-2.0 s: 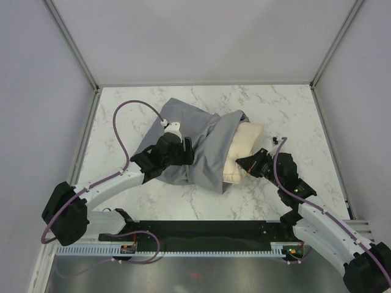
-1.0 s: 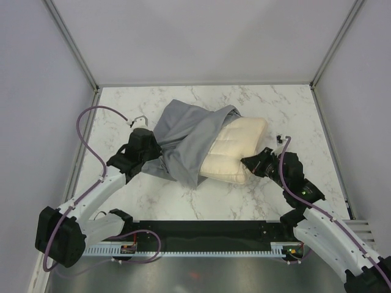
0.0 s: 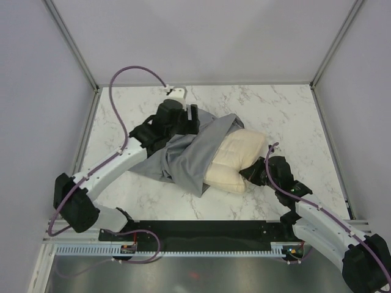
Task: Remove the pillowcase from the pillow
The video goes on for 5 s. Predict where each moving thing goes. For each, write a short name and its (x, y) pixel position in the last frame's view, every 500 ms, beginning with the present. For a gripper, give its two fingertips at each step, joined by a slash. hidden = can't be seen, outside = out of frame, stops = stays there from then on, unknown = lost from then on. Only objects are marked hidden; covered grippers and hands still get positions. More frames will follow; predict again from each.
cream pillow: (215, 151) (215, 152) (215, 154) (215, 157) (214, 158) (212, 156) (225, 149) (228, 147) (236, 146) (247, 145) (251, 146)
grey pillowcase: (185, 150) (185, 150) (183, 152) (178, 155) (173, 161) (175, 171) (189, 157) (191, 152) (196, 149) (200, 148) (199, 146)
robot's left gripper: (180, 121)/(198, 123) (204, 130)/(221, 135) (212, 136)/(212, 136) (190, 128)/(190, 128) (175, 131)/(175, 131) (167, 142)/(167, 142) (151, 144)/(171, 142) (161, 163)/(167, 162) (160, 162)/(160, 162) (141, 156)/(141, 156) (129, 153)/(144, 146)
robot's right gripper: (241, 173)/(241, 173) (241, 174)/(241, 174) (241, 174)/(241, 174) (244, 175)/(244, 175) (247, 175)/(247, 175) (249, 155)/(249, 155) (261, 151)/(262, 151) (262, 150)/(262, 150) (270, 150)/(270, 150) (283, 151)/(283, 151) (287, 151)/(287, 151)

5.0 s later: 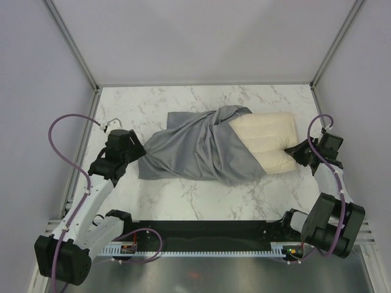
cream pillow: (252, 146) (244, 143) (243, 142) (243, 143) (242, 146) (244, 147) (248, 143) stops
grey pillowcase: (199, 147) (198, 138) (194, 136) (192, 138) (187, 143) (187, 146) (196, 147) (193, 149) (192, 149) (190, 147) (189, 146)
robot's left gripper: (129, 153)/(142, 147) (171, 156)/(189, 156) (178, 157)/(193, 157) (185, 159)/(185, 159) (150, 153)/(150, 153) (148, 153)/(148, 153) (174, 163)/(174, 163) (183, 168)/(183, 168) (181, 168)/(182, 169) (184, 159)/(199, 166) (202, 170)/(210, 175)
robot's right gripper: (287, 151)/(287, 151) (274, 155)/(274, 155) (274, 153)/(274, 154) (274, 155)/(274, 155) (274, 153)/(274, 153) (281, 155)/(281, 155) (295, 130)/(311, 142) (252, 151)/(270, 157) (247, 158)/(264, 167) (251, 153)/(251, 153) (253, 156)/(253, 156)

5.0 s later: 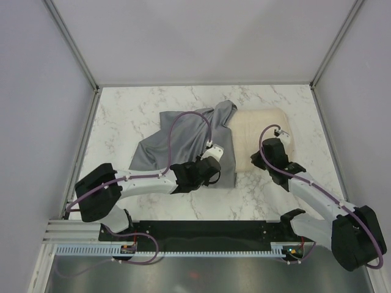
cream pillow: (247, 142) (256, 145) (253, 150) (249, 149) (238, 147) (235, 146) (234, 145) (233, 145) (234, 145) (238, 145) (244, 146)
grey pillowcase: (189, 146) (192, 143) (189, 152) (192, 167) (202, 190) (203, 192) (205, 191) (205, 190) (206, 190) (208, 188) (208, 186)
robot's left gripper: (203, 171)/(208, 174) (189, 161)/(189, 161) (181, 166)/(181, 166) (216, 195)/(216, 195) (247, 209)/(247, 209) (243, 196)/(252, 207) (224, 173)/(242, 189) (173, 164)/(194, 166) (189, 170)/(189, 170) (171, 165)/(171, 165) (150, 163)/(150, 163)
robot's right gripper: (253, 157)/(253, 157) (262, 155)/(262, 155) (267, 155)/(267, 155) (269, 154)/(269, 154) (256, 140)/(273, 145) (252, 153)/(271, 158) (246, 163)/(262, 167) (250, 163)/(250, 163) (250, 163)/(250, 163) (258, 162)/(258, 162) (265, 162)/(265, 162)

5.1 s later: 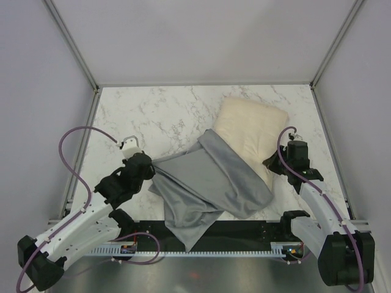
grey pillowcase: (208, 185) (209, 185) (210, 185) (209, 187) (204, 188) (201, 191) (200, 191) (198, 191) (190, 192) (182, 186) (174, 180)
robot's left gripper: (148, 164)/(148, 164) (158, 162)/(176, 160) (202, 172)/(210, 173) (197, 173)/(197, 173) (176, 171)/(176, 171) (171, 165)/(187, 167) (205, 179)/(222, 188) (213, 181)/(213, 181) (189, 179)/(189, 179) (168, 170)/(168, 170) (152, 163)/(152, 163)

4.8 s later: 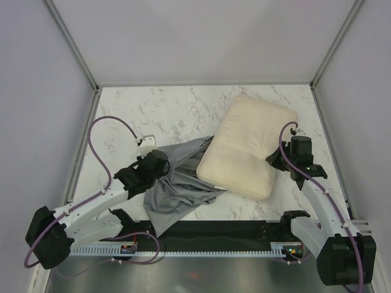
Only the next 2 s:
cream pillow: (247, 147) (253, 148) (259, 148) stops
grey pillowcase: (177, 182) (170, 178) (159, 173) (155, 171) (155, 171)
robot's left gripper: (157, 165)/(157, 165) (139, 159)/(139, 159) (123, 144)/(123, 144) (119, 141)/(120, 140) (114, 145)/(132, 135)
robot's right gripper: (268, 159)/(268, 159) (275, 160)/(275, 160) (281, 159)/(281, 159) (284, 160)/(284, 160) (277, 149)/(295, 157)

